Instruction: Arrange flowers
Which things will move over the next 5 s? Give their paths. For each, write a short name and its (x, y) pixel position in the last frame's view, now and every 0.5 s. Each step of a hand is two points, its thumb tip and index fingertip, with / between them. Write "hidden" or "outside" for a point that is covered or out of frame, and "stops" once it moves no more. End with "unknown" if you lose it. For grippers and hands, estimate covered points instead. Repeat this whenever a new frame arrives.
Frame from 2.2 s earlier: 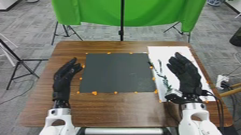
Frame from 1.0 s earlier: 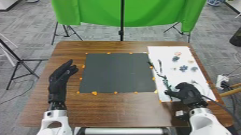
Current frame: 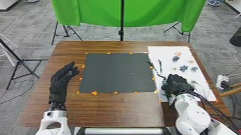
green leafy sprig: (167, 89) (169, 88) (131, 78) (114, 79) (103, 81) (101, 81) (102, 82) (101, 82) (99, 82) (98, 82) (97, 82)
left robot hand: (79, 72)/(74, 62) (78, 72)/(72, 62) (68, 69)/(64, 62) (68, 67)/(65, 61) (72, 66)/(70, 60) (71, 66)/(68, 60) (69, 69)/(66, 63) (68, 71)/(65, 65) (69, 72)/(67, 66) (71, 74)/(70, 67) (74, 75)/(74, 68)
right robot hand: (162, 88)/(166, 82) (166, 83)/(170, 78) (130, 74)/(133, 70) (113, 75)/(116, 70) (102, 78)/(106, 73) (94, 74)/(102, 72) (99, 76)/(110, 73) (102, 83)/(110, 77) (117, 82)/(126, 77) (147, 78)/(157, 73) (176, 74)/(188, 68)

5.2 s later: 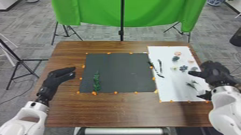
branched sprig with thin pale stems: (198, 89) (198, 89) (198, 89) hidden hidden hidden (182, 87) (179, 83) (177, 80) (157, 79) (133, 78)
left robot hand: (75, 76)/(75, 68) (69, 76)/(68, 68) (63, 75)/(61, 68) (62, 76)/(60, 68) (62, 76)/(60, 69) (62, 76)/(60, 69) (64, 77)/(62, 70) (66, 78)/(64, 71) (68, 78)/(66, 71) (70, 79)/(68, 72) (72, 79)/(70, 72)
right robot hand: (188, 73)/(200, 67) (194, 81)/(203, 77) (200, 90)/(206, 87) (182, 83)/(188, 79) (165, 76)/(170, 72) (165, 73)/(173, 68) (181, 76)/(192, 70) (180, 79)/(187, 74) (179, 82)/(182, 77) (159, 81)/(161, 76) (134, 79)/(137, 74)

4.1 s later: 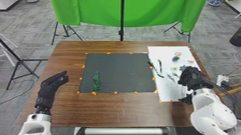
branched sprig with thin pale stems: (176, 80) (152, 79) (128, 78) (110, 79) (112, 84) stops
left robot hand: (68, 78)/(66, 71) (70, 79)/(69, 72) (72, 79)/(71, 72) (74, 80)/(73, 72) (75, 80)/(74, 73) (76, 80)/(74, 73) stops
right robot hand: (178, 82)/(181, 78) (154, 81)/(156, 76) (129, 79)/(132, 74) (108, 78)/(112, 72) (110, 76)/(117, 70) (117, 77)/(124, 74) (124, 80)/(130, 77) (138, 70)/(147, 66) (149, 64)/(160, 59) (152, 69)/(157, 64) (154, 69)/(157, 64)

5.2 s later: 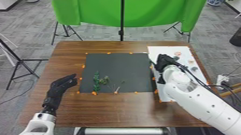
dark forked sprig: (155, 67) (145, 72) (135, 78) (134, 81) (134, 82) (134, 82) (134, 82) (134, 82) (134, 82) hidden hidden
cream flower: hidden hidden (174, 69) (174, 69) (174, 69) hidden hidden (168, 67) (140, 55) (88, 67) (85, 76)
left robot hand: (77, 81)/(76, 74) (78, 82)/(77, 74) (79, 82)/(78, 75) (80, 82)/(79, 75) (80, 82)/(79, 75) (80, 82)/(79, 76) (81, 82)/(80, 76) (79, 82)/(78, 75) (67, 79)/(63, 71) (66, 80)/(59, 72) (68, 77)/(63, 69)
right robot hand: (155, 68)/(158, 63) (145, 74)/(148, 69) (136, 80)/(138, 75) (133, 79)/(140, 74) (142, 73)/(149, 69) (165, 62)/(170, 56) (169, 66)/(172, 62) (167, 68)/(169, 64) (140, 57)/(141, 52) (89, 69)/(86, 63) (87, 76)/(82, 71)

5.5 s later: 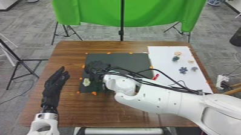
blue petalled flower: (183, 70) (183, 70) hidden (182, 70) (179, 70) (160, 64) (118, 61) (98, 70) stops
left robot hand: (69, 75)/(64, 67) (69, 77)/(63, 69) (68, 79)/(63, 71) (70, 80)/(65, 72) (72, 81)/(67, 72) (73, 81)/(69, 73) (70, 79)/(66, 71) (68, 77)/(61, 69) (70, 77)/(63, 69) (72, 77)/(65, 68) (72, 78)/(65, 69)
right robot hand: (89, 77)/(85, 70) (110, 62)/(111, 53) (157, 53)/(162, 45) (175, 67)/(180, 61) (175, 69)/(180, 65) (158, 65)/(161, 61) (118, 61)/(119, 56) (98, 70)/(96, 64) (99, 71)/(97, 65) (102, 68)/(102, 62) (118, 54)/(122, 48)

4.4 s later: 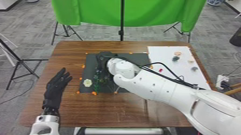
small grey-blue flower: (194, 69) hidden hidden hidden hidden (192, 69) hidden hidden (180, 66) (150, 60) (113, 72)
right robot hand: (99, 71)/(98, 65) (115, 57)/(118, 51) (131, 42)/(137, 37) (151, 45)/(157, 40) (172, 58)/(176, 54) (193, 72)/(196, 67) (187, 71)/(193, 65) (183, 71)/(190, 64) (179, 67)/(181, 63) (150, 61)/(150, 57) (114, 73)/(112, 68)

